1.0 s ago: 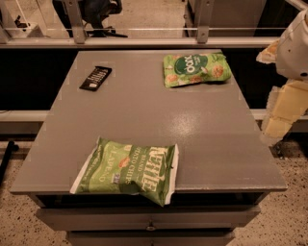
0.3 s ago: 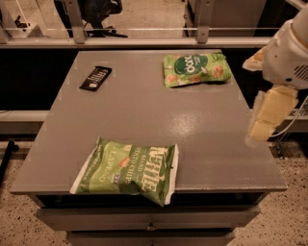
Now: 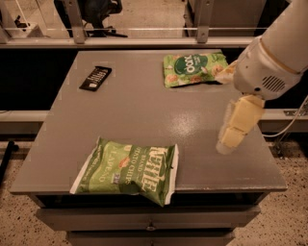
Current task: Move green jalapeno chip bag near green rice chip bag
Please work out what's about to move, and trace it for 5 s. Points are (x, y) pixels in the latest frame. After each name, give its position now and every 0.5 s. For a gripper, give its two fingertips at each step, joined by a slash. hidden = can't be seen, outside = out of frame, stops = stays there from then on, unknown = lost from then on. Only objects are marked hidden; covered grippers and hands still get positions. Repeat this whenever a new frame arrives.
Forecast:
green Kettle jalapeno chip bag: (127, 170) (127, 170) (127, 170) (126, 169) (126, 168) (133, 160) (140, 153) (164, 132) (183, 118) (197, 116) (226, 102)
robot gripper with yellow fingers: (223, 150)/(216, 78) (193, 159)/(190, 92) (166, 173)/(168, 106) (153, 172)/(157, 122) (140, 170)/(145, 139) (148, 158)/(151, 140) (156, 147)/(158, 141) (180, 126)/(182, 120) (198, 111)/(201, 106) (211, 109)/(213, 104) (239, 96)/(241, 91)

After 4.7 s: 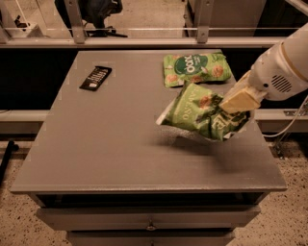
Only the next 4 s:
green Kettle jalapeno chip bag: (206, 112) (236, 96) (247, 85) (247, 78) (236, 74) (226, 71) (221, 69) (222, 72) (223, 74)
green Dang rice chip bag: (196, 70) (196, 70) (196, 70) (195, 69) (189, 68) (184, 67) stops
robot gripper with yellow fingers: (220, 106)/(222, 101) (249, 91)/(251, 86) (259, 80)/(260, 77) (257, 74)/(258, 71) (245, 71)/(247, 68) (235, 68)/(236, 65) (231, 67)/(232, 64) (230, 71)/(234, 66) (229, 76)/(238, 66)

